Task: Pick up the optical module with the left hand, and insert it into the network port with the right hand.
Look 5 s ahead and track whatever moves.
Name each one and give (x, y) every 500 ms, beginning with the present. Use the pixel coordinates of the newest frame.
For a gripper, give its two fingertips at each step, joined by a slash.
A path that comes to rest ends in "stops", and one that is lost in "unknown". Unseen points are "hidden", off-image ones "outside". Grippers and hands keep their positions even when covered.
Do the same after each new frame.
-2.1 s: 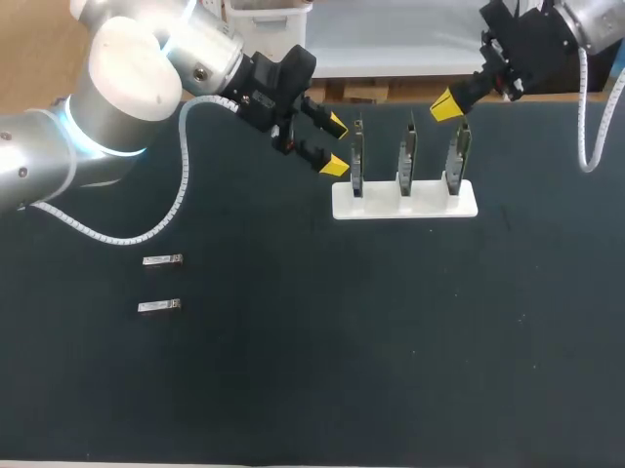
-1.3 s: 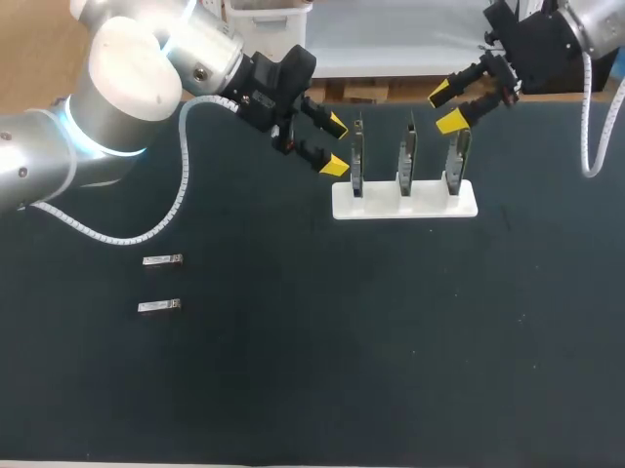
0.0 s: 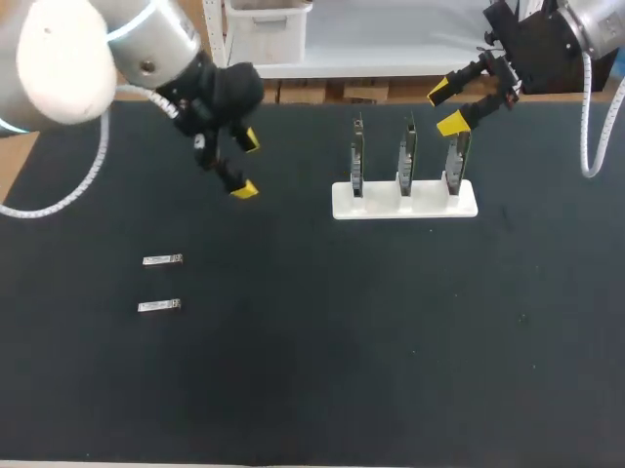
small silver optical module: (163, 260) (163, 260) (163, 260) (163, 260) (163, 260) (163, 260) (163, 260) (163, 260) (163, 260) (172, 243) (189, 204)
robot's left gripper: (254, 149)/(252, 191) (198, 193)/(198, 239) (164, 220)/(165, 270) (145, 241)/(147, 291) (138, 247)/(140, 295) (145, 243)/(143, 290) (153, 241)/(150, 286) (150, 247)/(148, 291) (150, 252)/(149, 287) (151, 266)/(151, 272) (177, 228)/(177, 234)

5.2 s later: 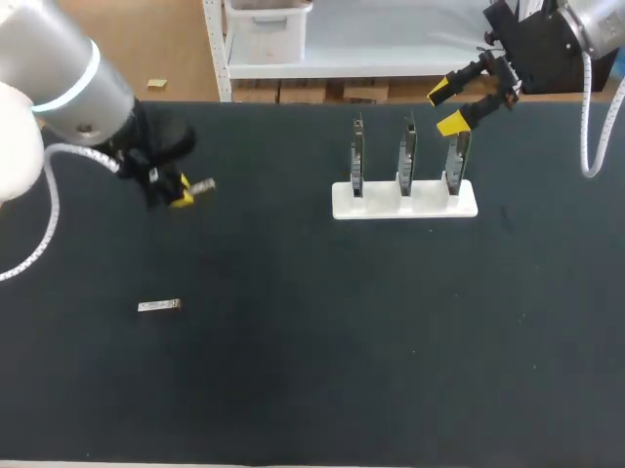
small silver optical module: (196, 189) (253, 131) (310, 72) (360, 36) (391, 49) (416, 60) (422, 70) (421, 77) (418, 85) (417, 90) (417, 91)
robot's left gripper: (184, 195)/(185, 201) (220, 96)/(223, 102) (300, 51)/(302, 56) (357, 51)/(359, 57) (391, 64)/(392, 70) (416, 73)/(417, 78) (424, 84)/(425, 89) (418, 95)/(419, 101) (416, 100)/(417, 105) stops

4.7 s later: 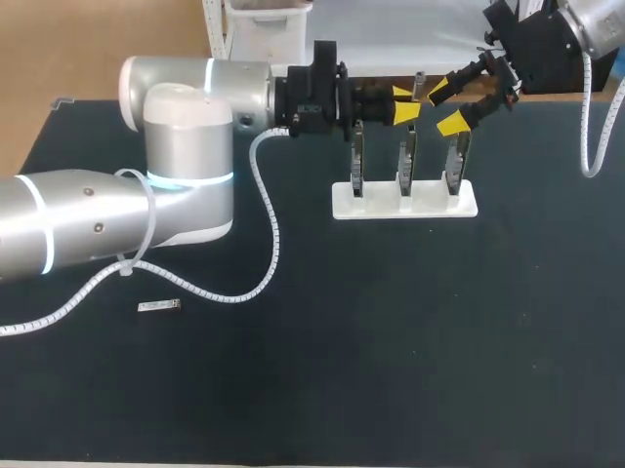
robot's right gripper: (441, 130)/(432, 103) (441, 130)/(432, 103) (441, 130)/(432, 103) (441, 130)/(432, 103) (441, 130)/(432, 103) (441, 130)/(432, 103) (438, 114)/(431, 84) (431, 101)/(423, 71) (426, 103)/(417, 72) stops

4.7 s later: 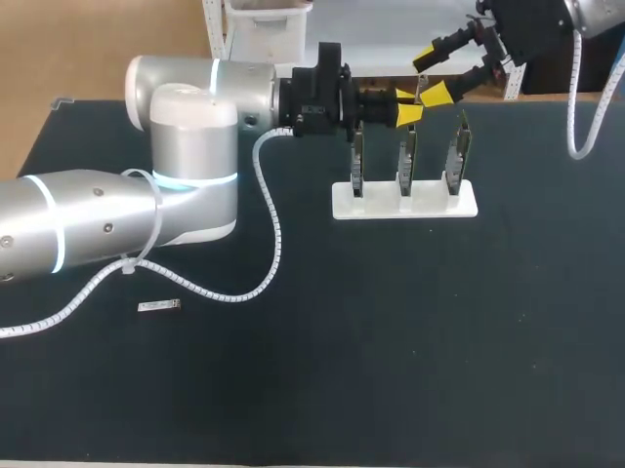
robot's left gripper: (419, 106)/(420, 111) (419, 106)/(420, 111) (419, 106)/(420, 111) (419, 106)/(420, 111) (419, 106)/(420, 111) (418, 97)/(422, 120) (406, 96)/(412, 131) (402, 101)/(406, 138) (400, 106)/(405, 145) (395, 116)/(399, 154) (393, 119)/(398, 155)
robot's right gripper: (423, 101)/(415, 70) (422, 103)/(415, 71) (422, 103)/(415, 71) (421, 96)/(417, 78) (420, 91)/(419, 86) stops

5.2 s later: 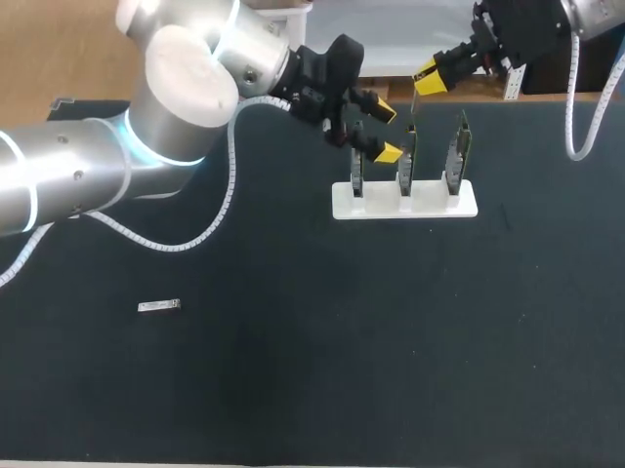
small silver optical module: (417, 95) (417, 95) (418, 95) (417, 95) (416, 95) (415, 98) (414, 102) (415, 105) stops
robot's right gripper: (418, 89)/(417, 84) (418, 90)/(417, 85) (419, 89)/(418, 84) (419, 90)/(418, 85) (417, 89)/(416, 84) (417, 92)/(416, 87) (417, 96)/(416, 91) (416, 99)/(415, 95) (415, 102)/(414, 97) stops

